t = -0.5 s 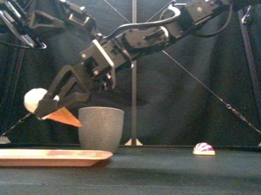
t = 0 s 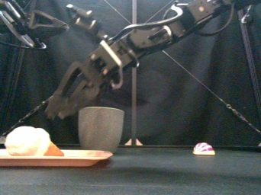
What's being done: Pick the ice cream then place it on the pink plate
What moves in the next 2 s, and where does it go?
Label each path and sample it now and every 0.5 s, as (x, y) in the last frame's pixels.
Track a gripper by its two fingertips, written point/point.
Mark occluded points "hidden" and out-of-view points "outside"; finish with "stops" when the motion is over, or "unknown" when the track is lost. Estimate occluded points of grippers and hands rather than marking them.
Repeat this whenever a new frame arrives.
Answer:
toy vanilla ice cream cone: (32, 143) (42, 143) stops
right gripper: (49, 117)/(61, 117) (132, 25)/(129, 44) (198, 1)/(185, 21) (214, 0)/(200, 18) (212, 0)/(197, 20)

